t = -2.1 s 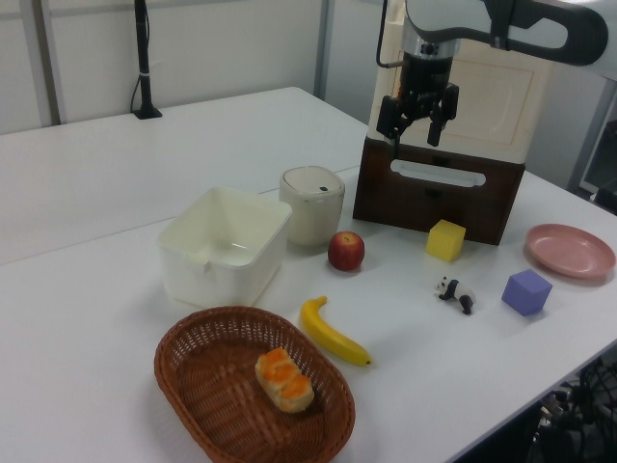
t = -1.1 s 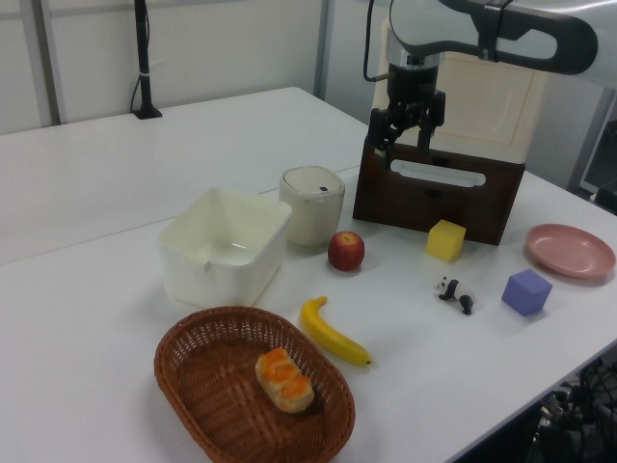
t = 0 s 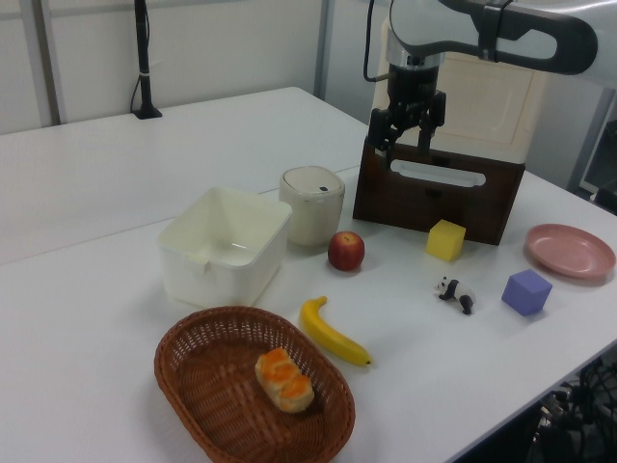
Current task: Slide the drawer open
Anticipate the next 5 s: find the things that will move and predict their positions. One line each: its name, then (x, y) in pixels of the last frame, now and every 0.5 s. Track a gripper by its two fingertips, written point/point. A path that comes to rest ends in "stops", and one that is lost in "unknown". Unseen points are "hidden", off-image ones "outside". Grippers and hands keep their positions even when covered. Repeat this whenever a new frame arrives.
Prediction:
gripper: (422, 152)/(386, 166) (431, 145)/(413, 167) (450, 150)/(447, 174) (440, 164)/(438, 189) (437, 161)/(434, 187) (435, 156)/(428, 183) (436, 164)/(429, 191) (438, 166)/(431, 193) (438, 169)/(431, 196) (441, 172)/(434, 199) (442, 176)/(436, 203)

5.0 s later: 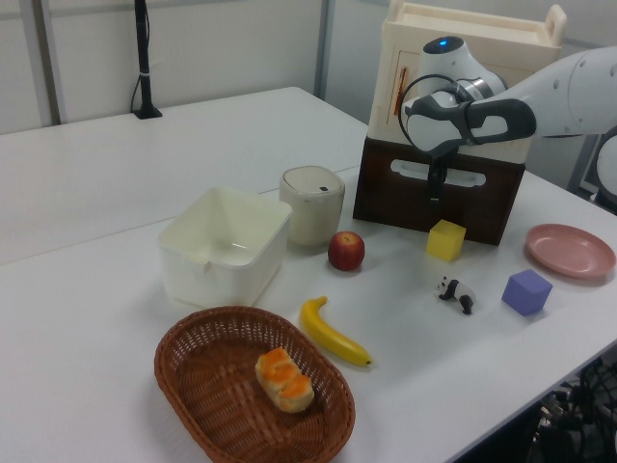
brown drawer with white handle: (441, 170) (441, 170) (441, 170) (441, 170) (441, 172) (440, 174) (440, 176) (440, 178) (439, 180) (438, 185) (438, 185)
gripper: (442, 176)/(436, 203) (441, 180)/(437, 202) (441, 180)/(437, 202) (441, 180)/(436, 203) (437, 184)/(433, 206) (428, 187)/(425, 210) (419, 189)/(416, 212) (416, 191)/(413, 214) (415, 195)/(412, 217) (405, 197)/(402, 220) (405, 197)/(402, 221)

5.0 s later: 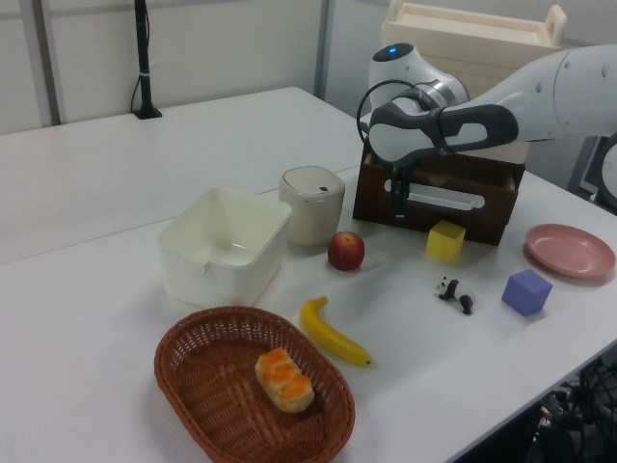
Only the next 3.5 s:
brown drawer with white handle: (438, 185) (437, 187) (430, 191) stops
gripper: (405, 197)/(402, 221) (403, 201)/(399, 224) (390, 205)/(385, 229) (389, 203)/(382, 231) (397, 175)/(384, 204) (406, 156)/(383, 180) (435, 148)/(396, 160) (449, 145)/(407, 151)

